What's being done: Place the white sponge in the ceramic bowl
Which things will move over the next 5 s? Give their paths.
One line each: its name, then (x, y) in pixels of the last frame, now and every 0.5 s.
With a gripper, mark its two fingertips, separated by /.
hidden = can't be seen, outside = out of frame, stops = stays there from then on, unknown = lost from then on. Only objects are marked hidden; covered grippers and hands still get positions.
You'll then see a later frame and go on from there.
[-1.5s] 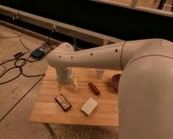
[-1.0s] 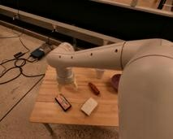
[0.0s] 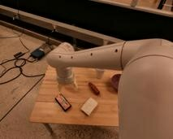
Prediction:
robot's right gripper: (60, 91)/(77, 89) (60, 91)/(77, 89) (60, 91)/(77, 89) (60, 91)/(77, 89) (60, 91)/(77, 89) (60, 91)/(77, 89) (61, 90)/(78, 89) (70, 89)/(86, 89) (75, 93)/(90, 97) (77, 99)/(91, 104) (77, 99)/(91, 104)

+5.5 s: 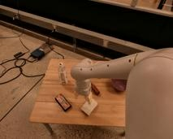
white sponge: (89, 107) (89, 107) (89, 107) (89, 107) (89, 107) (89, 108) (91, 103) (96, 95) (105, 87) (111, 81) (115, 78)
robot's right gripper: (77, 99)/(91, 104) (78, 98)/(93, 102) (81, 99)/(95, 103) (84, 102)/(98, 107) (84, 104)/(96, 108) (89, 107)/(91, 107) (91, 102)/(92, 103) (97, 95)/(98, 96) (106, 87)/(107, 88) (112, 81)/(113, 81) (116, 78)/(117, 79)

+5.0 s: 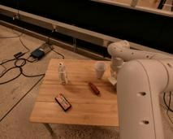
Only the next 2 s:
white sponge: (115, 78) (120, 79) (121, 82) (121, 83) (121, 84)
robot's right gripper: (116, 78)/(117, 79) (122, 80)/(123, 81) (118, 81)/(126, 86) (116, 80)/(130, 89) (116, 79)/(131, 88)

